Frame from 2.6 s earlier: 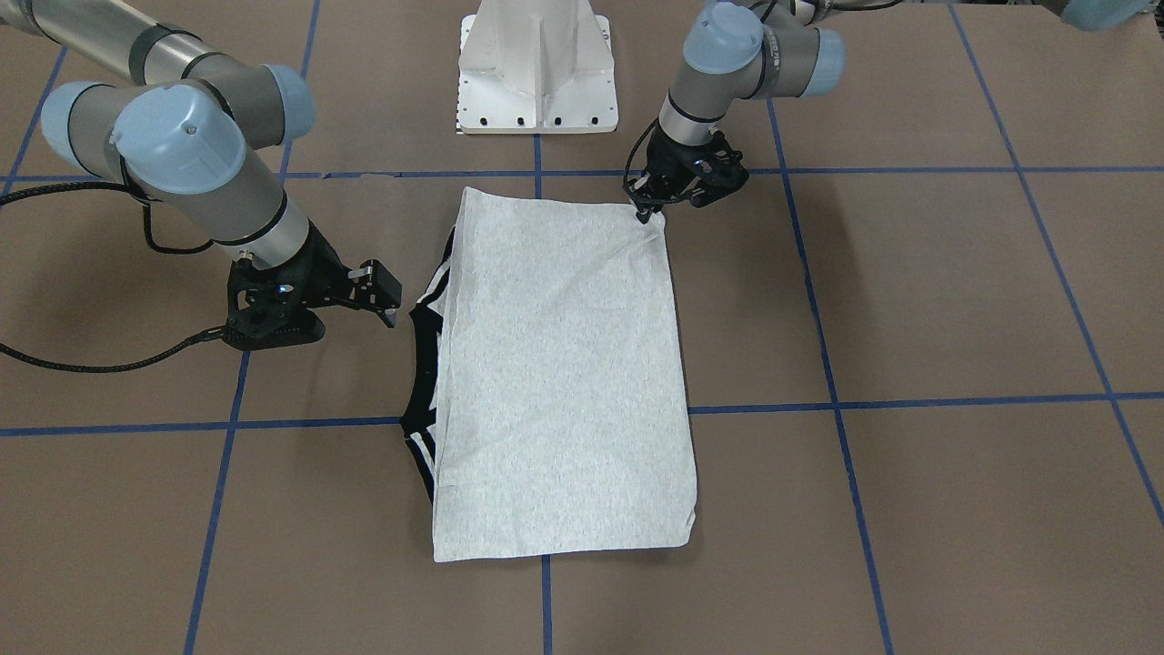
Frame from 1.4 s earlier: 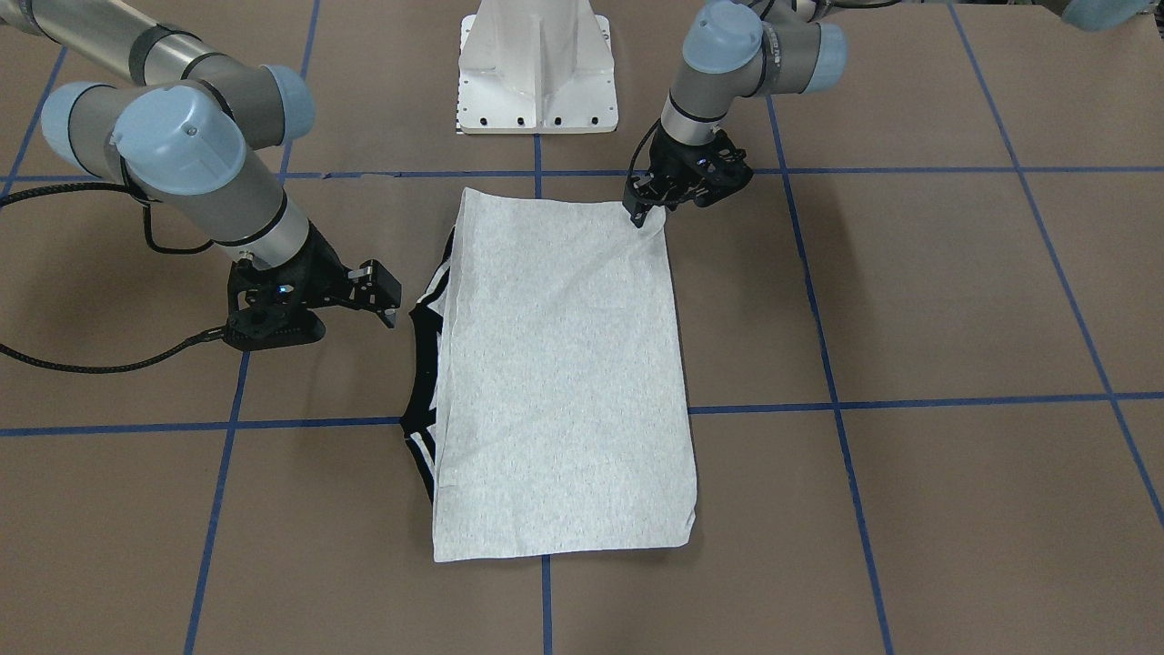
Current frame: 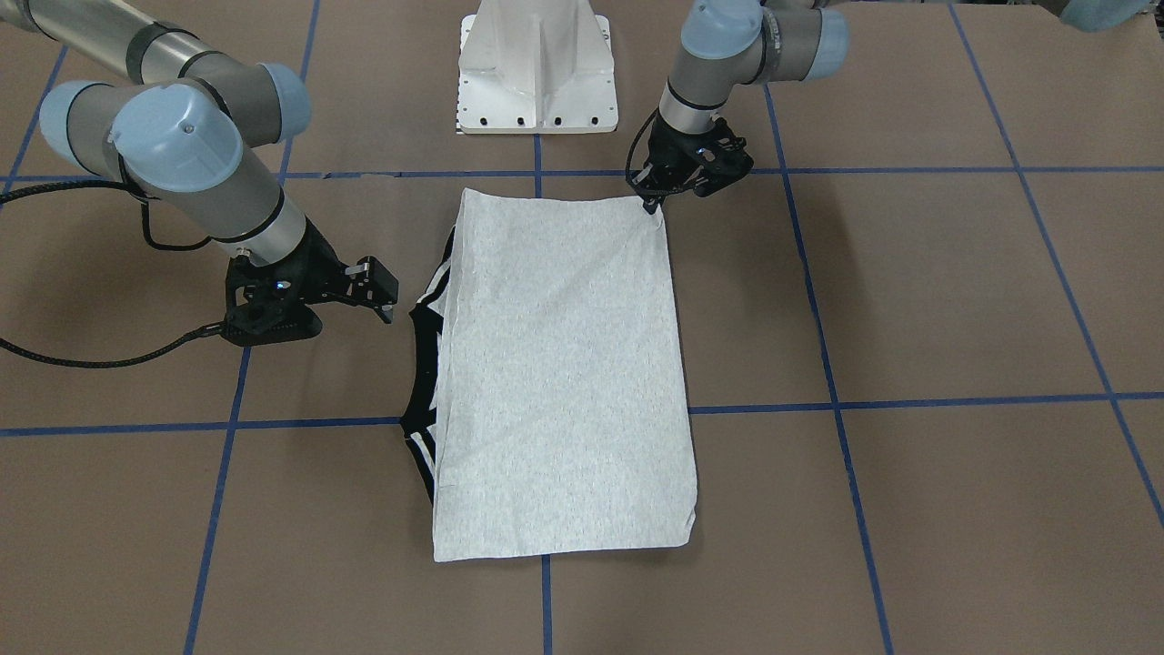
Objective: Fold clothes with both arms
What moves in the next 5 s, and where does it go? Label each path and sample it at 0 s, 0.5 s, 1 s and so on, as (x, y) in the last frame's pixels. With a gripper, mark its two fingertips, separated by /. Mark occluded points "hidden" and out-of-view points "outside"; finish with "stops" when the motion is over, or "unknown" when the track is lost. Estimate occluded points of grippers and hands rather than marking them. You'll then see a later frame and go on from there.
grey shirt with black trim: (558, 377) (562, 370) (562, 369) (562, 369) (562, 369) (562, 369) (562, 369) (562, 369) (563, 349) (564, 313) (565, 276)
robot's left gripper: (651, 211)/(649, 212) (650, 193)/(648, 194) (650, 192)/(648, 193) (650, 192)/(648, 193) (650, 192)/(648, 193) (650, 192)/(648, 193) (650, 192)/(648, 193) (650, 192)/(648, 193) (650, 192)/(648, 193) (646, 181)/(644, 182) (631, 119)/(629, 120)
robot's right gripper: (390, 320)/(321, 329) (424, 272)/(362, 271) (477, 228)/(424, 214) (490, 210)/(441, 192) (492, 217)/(444, 198) (502, 227)/(454, 208) (503, 228)/(456, 208) (495, 226)/(468, 215) (482, 223)/(481, 223) (487, 205)/(485, 204) (474, 163)/(472, 163)

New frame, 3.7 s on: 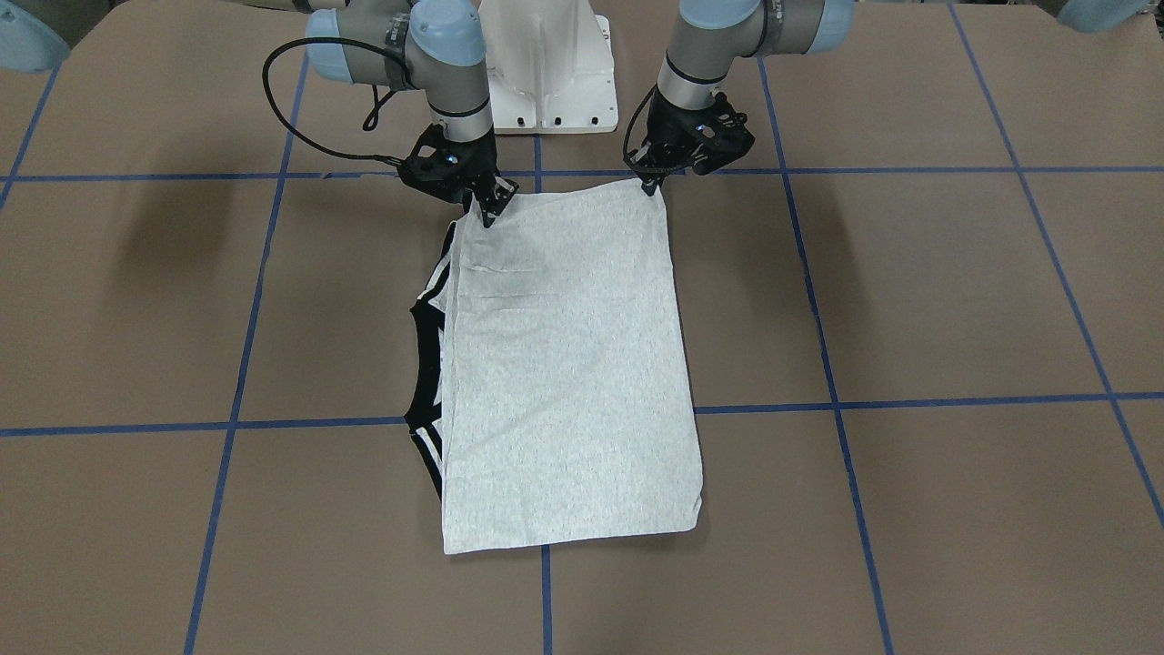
grey shirt with black trim: (562, 369) (563, 333) (564, 296) (566, 260) (564, 243) (561, 228) (561, 229) (563, 247) (566, 266) (572, 280) (574, 285)
robot's left gripper: (650, 192)/(648, 193) (650, 190)/(648, 191) (640, 161)/(638, 162) (627, 78)/(624, 79) (624, 37)/(622, 37) (639, 61)/(637, 62) (661, 90)/(658, 91) (664, 118)/(661, 119) (671, 164)/(668, 165) (681, 206)/(679, 207) (691, 249)/(689, 250)
robot's right gripper: (490, 226)/(473, 218) (485, 218)/(483, 218) (481, 191)/(480, 190) (476, 130)/(474, 130) (475, 68)/(474, 67) (469, 84)/(468, 83) (478, 128)/(476, 128) (488, 179)/(486, 179) (503, 227)/(502, 227) (515, 261)/(513, 260) (513, 280)/(511, 279)

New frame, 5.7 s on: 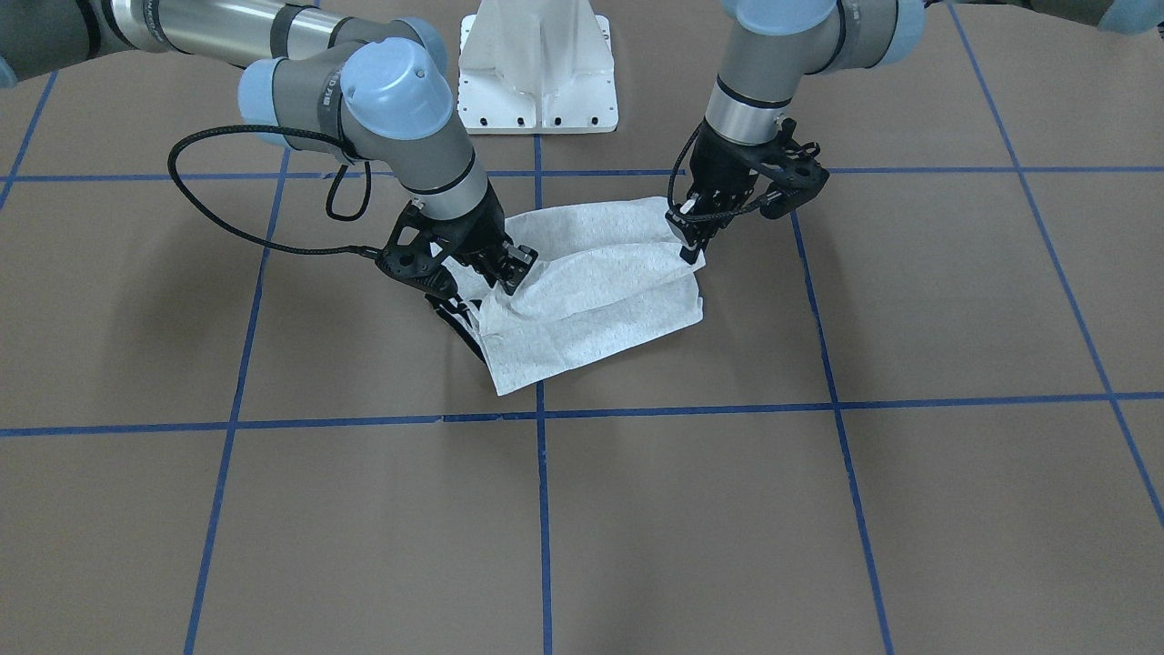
robot's left gripper: (691, 260)/(688, 262) (718, 259)/(683, 278) (776, 263)/(723, 284) (815, 260)/(757, 277) (828, 262)/(770, 280) (860, 269)/(800, 285) (893, 273)/(831, 290) (897, 274)/(835, 290) (997, 274)/(925, 280) outside/(1093, 249) outside
robot's right gripper: (510, 289)/(504, 287) (527, 302)/(475, 282) (551, 283)/(491, 266) (594, 272)/(530, 268) (607, 293)/(545, 293) (611, 310)/(550, 312) (626, 357)/(562, 366) (629, 389)/(561, 399) (522, 420)/(444, 432) (210, 389)/(117, 412) outside

